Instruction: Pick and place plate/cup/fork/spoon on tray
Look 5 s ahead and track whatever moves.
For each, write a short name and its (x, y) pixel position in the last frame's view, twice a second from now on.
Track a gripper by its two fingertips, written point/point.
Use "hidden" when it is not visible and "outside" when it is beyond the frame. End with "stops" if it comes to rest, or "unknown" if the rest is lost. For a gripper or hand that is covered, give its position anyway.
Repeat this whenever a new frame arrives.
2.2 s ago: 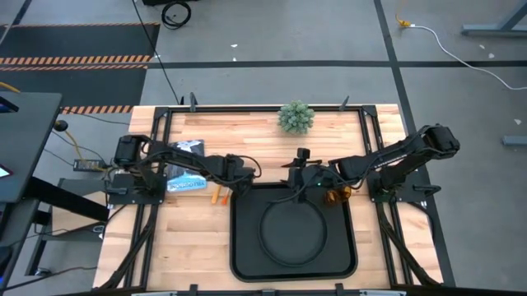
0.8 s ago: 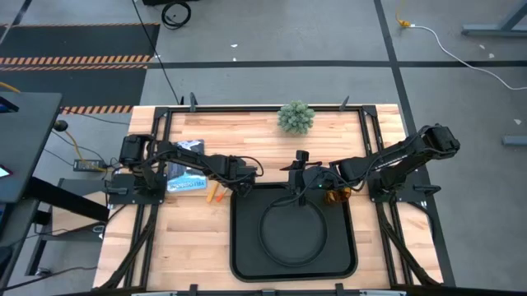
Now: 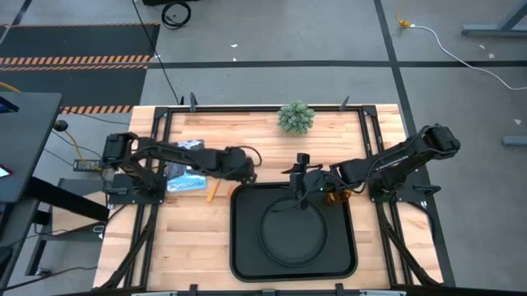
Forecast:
orange-handled fork: (238, 178) (242, 206) (251, 224) (256, 226) (260, 229) stops
robot's left gripper: (241, 172)/(242, 172) (246, 199)/(246, 199) (254, 217)/(255, 217) (254, 221)/(255, 221) (262, 222)/(262, 222) (264, 220)/(264, 220) (263, 219)/(264, 219) (264, 222)/(265, 222) (260, 220)/(261, 220) (263, 222)/(264, 222) (263, 224)/(268, 224)
robot's right gripper: (280, 186)/(281, 174) (290, 185)/(291, 172) (292, 189)/(292, 176) (294, 192)/(293, 179) (294, 193)/(293, 180) (293, 197)/(293, 184) (300, 213)/(298, 200) (303, 219)/(301, 207) stops

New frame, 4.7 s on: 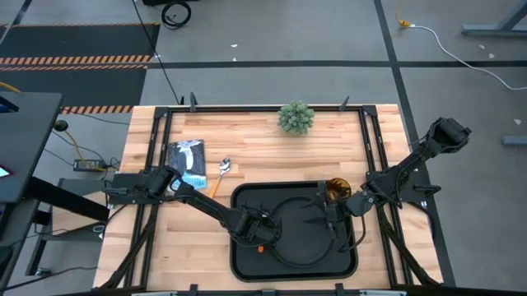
robot's left gripper: (263, 224)/(265, 224) (262, 224)/(268, 224) (259, 222)/(265, 222) (260, 221)/(265, 222) (261, 220)/(267, 221) (260, 222)/(262, 223) (261, 224)/(261, 224) (263, 225)/(263, 225) (265, 225)/(265, 225) (267, 225)/(267, 225) (254, 213)/(254, 213)

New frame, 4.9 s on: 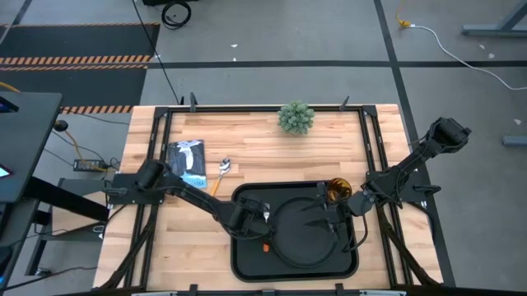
orange-handled spoon: (218, 180) (218, 180) (218, 180) (218, 180) (218, 180) (219, 180) (220, 179) (222, 176) (232, 187) (246, 206) (261, 220)
robot's left gripper: (259, 217)/(259, 217) (229, 197)/(233, 198) (219, 183)/(219, 184) (220, 178)/(221, 179) (217, 175)/(224, 179) (217, 176)/(223, 179) (221, 178)/(222, 179) (223, 173)/(225, 173) (235, 174)/(237, 174) (248, 195)/(250, 195) (262, 214)/(264, 215)

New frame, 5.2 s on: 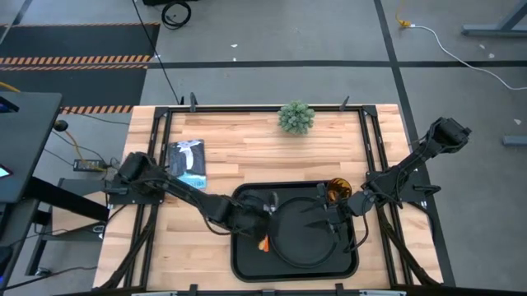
orange-handled spoon: (268, 221) (261, 225) (258, 227) (255, 229) (253, 229) (254, 233) stops
robot's left gripper: (268, 215)/(271, 216) (260, 218)/(262, 219) (255, 220)/(258, 221) (252, 222)/(257, 223) (250, 226)/(257, 227) (252, 230)/(260, 232) (254, 228)/(261, 231) (252, 239)/(259, 241) stops

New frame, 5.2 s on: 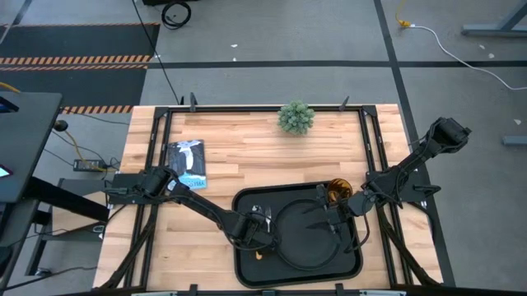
robot's left gripper: (253, 240)/(260, 244) (258, 216)/(263, 222) (266, 193)/(271, 200) (260, 178)/(263, 184) (259, 191)/(259, 192) (245, 173)/(245, 174) (231, 162)/(231, 162) (213, 153)/(213, 153) (201, 155)/(202, 156) (197, 161)/(197, 161) (197, 164)/(197, 164)
robot's right gripper: (306, 227)/(301, 215) (310, 219)/(306, 207) (319, 211)/(316, 198) (329, 203)/(325, 189) (336, 202)/(331, 190) (337, 192)/(334, 179) (336, 169)/(336, 158) (336, 166)/(337, 155) (337, 164)/(337, 154) (336, 160)/(337, 151) (329, 164)/(331, 157)

